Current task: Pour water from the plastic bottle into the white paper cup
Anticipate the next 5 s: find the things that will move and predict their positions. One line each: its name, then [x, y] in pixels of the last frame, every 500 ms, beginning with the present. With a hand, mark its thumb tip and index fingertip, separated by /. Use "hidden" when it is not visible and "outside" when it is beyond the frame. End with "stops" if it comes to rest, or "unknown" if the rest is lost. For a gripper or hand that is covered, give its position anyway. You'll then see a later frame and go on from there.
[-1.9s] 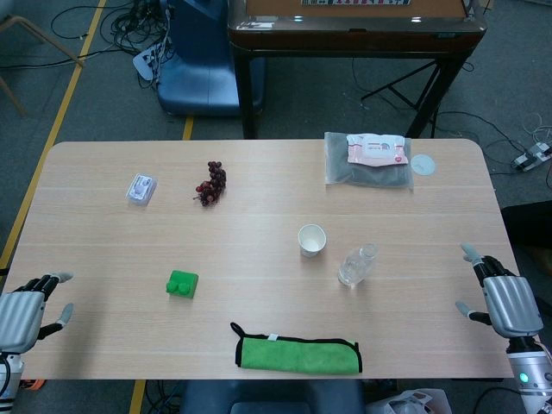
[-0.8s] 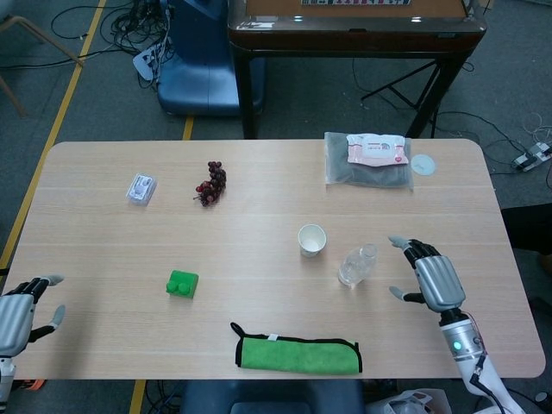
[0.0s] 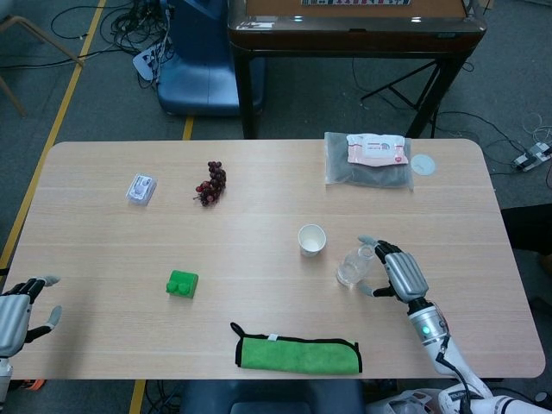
clear plastic bottle: [354, 266] [352, 267] [349, 267] [353, 265] [367, 253] [369, 239] [367, 230] [371, 225] [377, 224] [382, 223] [383, 220]
right robot hand: [359, 285]/[358, 237] [353, 286]/[350, 241] [347, 285]/[349, 246] [349, 280]/[353, 244] [363, 268]/[365, 233] [369, 253]/[365, 219] [372, 243]/[363, 211] [377, 239]/[368, 210] [382, 236]/[368, 210] [383, 234]/[367, 210] [383, 231]/[366, 208]

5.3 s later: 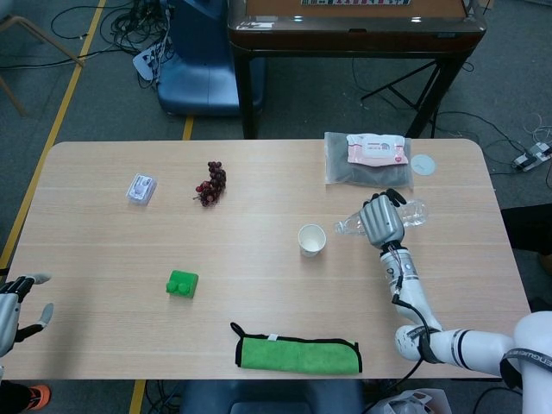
clear plastic bottle: [384, 218] [382, 216] [382, 215] [380, 212] [378, 215] [367, 225] [354, 235] [356, 237] [352, 242] [348, 246] [348, 246]
right robot hand: [382, 229]/[365, 206] [380, 227]/[363, 205] [379, 226]/[362, 204] [377, 225]/[360, 203] [376, 228]/[359, 205] [371, 238]/[356, 212] [359, 250]/[351, 219] [355, 252]/[355, 219] [350, 257]/[354, 222] [347, 262]/[349, 223] [367, 266]/[363, 220]

